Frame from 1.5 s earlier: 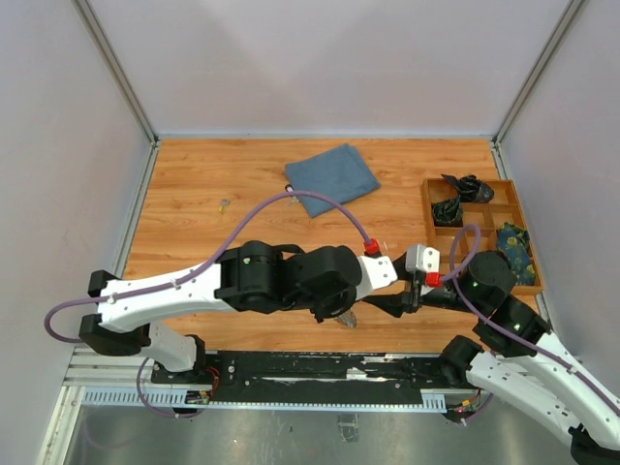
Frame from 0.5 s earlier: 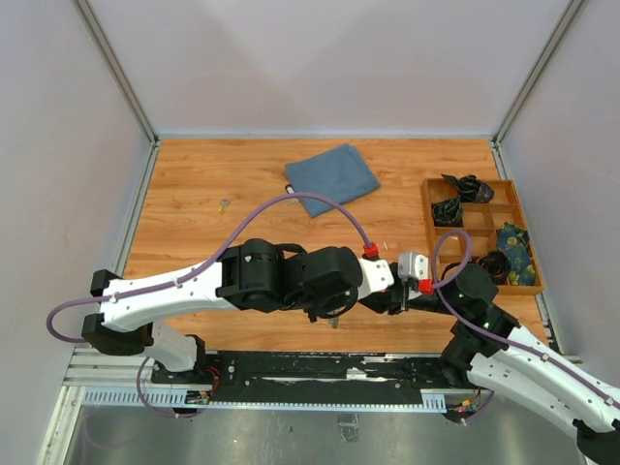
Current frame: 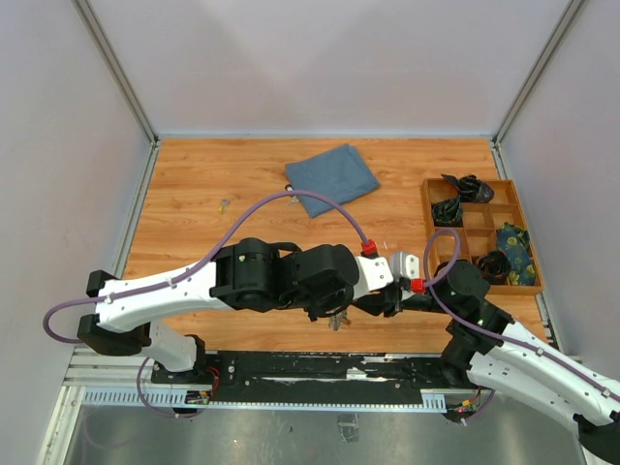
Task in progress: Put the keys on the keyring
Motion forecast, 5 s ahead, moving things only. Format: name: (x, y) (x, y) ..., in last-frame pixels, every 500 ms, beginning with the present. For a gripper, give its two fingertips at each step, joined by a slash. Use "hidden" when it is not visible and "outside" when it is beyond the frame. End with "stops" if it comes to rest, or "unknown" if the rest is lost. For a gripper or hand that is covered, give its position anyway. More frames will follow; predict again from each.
large metal keyring with yellow grip: (338, 306) (338, 305) (339, 303) (343, 299) (344, 296) (345, 297) (345, 297) stops
robot's left gripper: (335, 295)/(335, 295) (335, 294)/(335, 294) (334, 285)/(337, 292) (329, 274)/(334, 286) (341, 276)/(343, 282) (346, 282)/(347, 286) (348, 284)/(348, 284) (348, 283)/(348, 283) (350, 281)/(351, 285) (343, 274)/(346, 283) (350, 274)/(354, 284)
robot's right gripper: (338, 297)/(338, 289) (337, 294)/(337, 291) (341, 293)/(341, 292) (349, 284)/(349, 284) (350, 283)/(350, 283) (351, 284)/(351, 283) (352, 285)/(352, 284) (353, 284)/(353, 283) stops

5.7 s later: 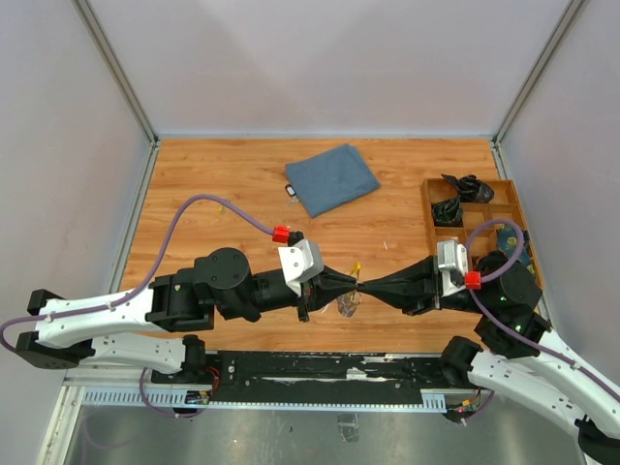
large metal keyring with yellow grip: (350, 293) (348, 297) (346, 301) (344, 303) (342, 306) (344, 300) (345, 300) (347, 300) stops
robot's left gripper: (357, 283)/(357, 284) (356, 288)/(356, 288) (350, 294)/(350, 294) (344, 294)/(344, 294) (344, 293)/(344, 293) (344, 289)/(345, 292) (339, 282)/(342, 292) (344, 286)/(346, 295) (344, 287)/(346, 292) stops
robot's right gripper: (357, 285)/(357, 284) (363, 289)/(364, 276) (352, 294)/(352, 279) (348, 297)/(349, 285) (345, 296)/(345, 288) (346, 291)/(346, 290) (351, 290)/(351, 289) (352, 289)/(352, 288) stops

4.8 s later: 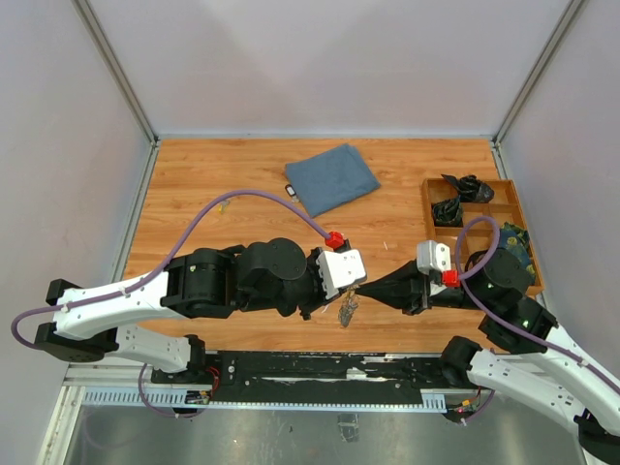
large metal keyring with yellow grip: (350, 302) (351, 301) (353, 301) (353, 303) (355, 305) (357, 305) (353, 304) (340, 299) (327, 295) stops
robot's left gripper: (347, 289)/(347, 289) (350, 288)/(350, 288) (343, 279)/(346, 288) (345, 281)/(349, 293) (355, 284)/(358, 294) (357, 288)/(358, 293) (355, 291)/(355, 291) (342, 288)/(342, 288) (322, 281)/(322, 281) stops
robot's right gripper: (355, 289)/(355, 289) (356, 284)/(356, 284) (358, 284)/(358, 283) (358, 286)/(358, 285) (359, 289)/(359, 289) (360, 291)/(360, 290) (361, 293)/(361, 285) (361, 288)/(364, 271) (350, 295)/(353, 281) (332, 298)/(335, 284) (333, 282)/(338, 270)

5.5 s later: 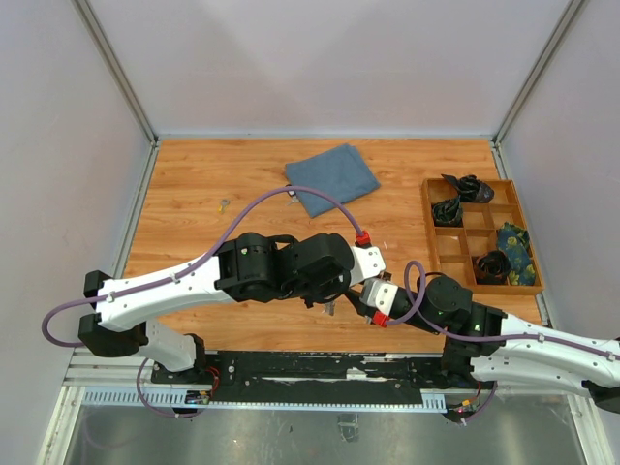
large metal keyring with yellow grip: (331, 294) (333, 298) (338, 296) (342, 294) (346, 300) (346, 300) (350, 303) stops
robot's left gripper: (328, 282)/(328, 282) (328, 282)/(328, 282) (324, 271)/(328, 281) (329, 265)/(334, 278) (337, 274)/(341, 289) (344, 285)/(345, 289) (346, 287)/(346, 287) (347, 286)/(347, 286) (348, 281)/(350, 290) stops
robot's right gripper: (332, 281)/(334, 272) (331, 279)/(331, 278) (340, 277)/(340, 276) (347, 278)/(347, 278) (350, 285)/(350, 284) (351, 286)/(351, 285) (352, 286)/(353, 285) stops

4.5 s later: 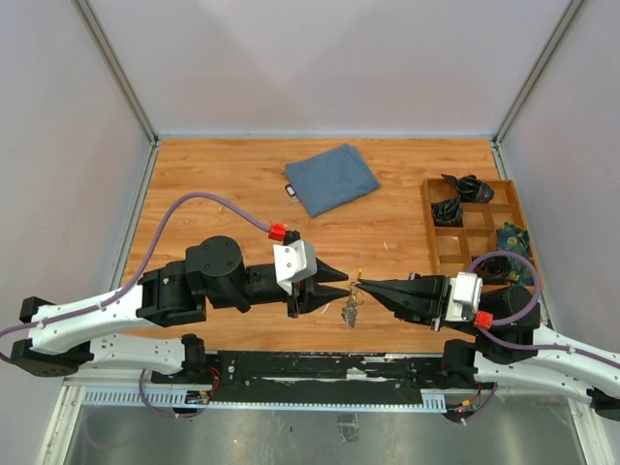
large metal keyring with yellow grip: (354, 299) (355, 301) (355, 299) (348, 292) (342, 284) (340, 283) (338, 282) (337, 283) (338, 287) (339, 291) (342, 285)
robot's left gripper: (348, 278)/(351, 291) (352, 280)/(353, 289) (356, 286)/(357, 287) (349, 280)/(349, 280) (335, 270)/(335, 270) (327, 271)/(327, 271) (329, 272)/(329, 272) (329, 273)/(329, 273) (329, 271)/(331, 274) (331, 268)/(334, 276) (319, 257)/(324, 266)
robot's right gripper: (357, 282)/(357, 281) (356, 285)/(356, 284) (357, 285)/(357, 284) (357, 291)/(362, 274) (343, 284)/(349, 266) (338, 276)/(343, 263) (334, 273)/(338, 263) (332, 271)/(335, 266) (338, 269)/(338, 269) (343, 270)/(344, 269) (350, 266)/(350, 265)

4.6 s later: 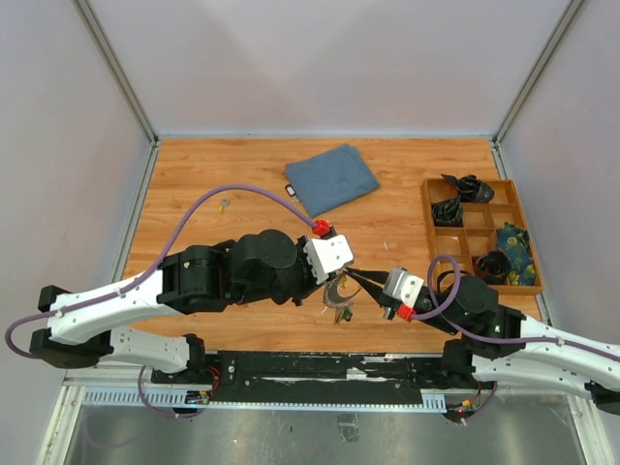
large metal keyring with yellow grip: (339, 292) (343, 284) (345, 279) (340, 281) (336, 283) stops
robot's left gripper: (331, 269)/(334, 276) (320, 256)/(325, 266) (318, 251)/(328, 262) (279, 224)/(291, 228) (255, 229)/(268, 231) (234, 222)/(247, 221) (245, 233)/(267, 230) (288, 259)/(305, 262) (296, 271)/(309, 275) (303, 275)/(314, 280) (305, 282)/(310, 284)
robot's right gripper: (344, 269)/(344, 269) (350, 266)/(350, 265) (353, 256)/(353, 255) (357, 266)/(357, 265) (310, 274)/(311, 268) (321, 252)/(333, 239) (350, 277)/(365, 265) (353, 285)/(367, 274) stops

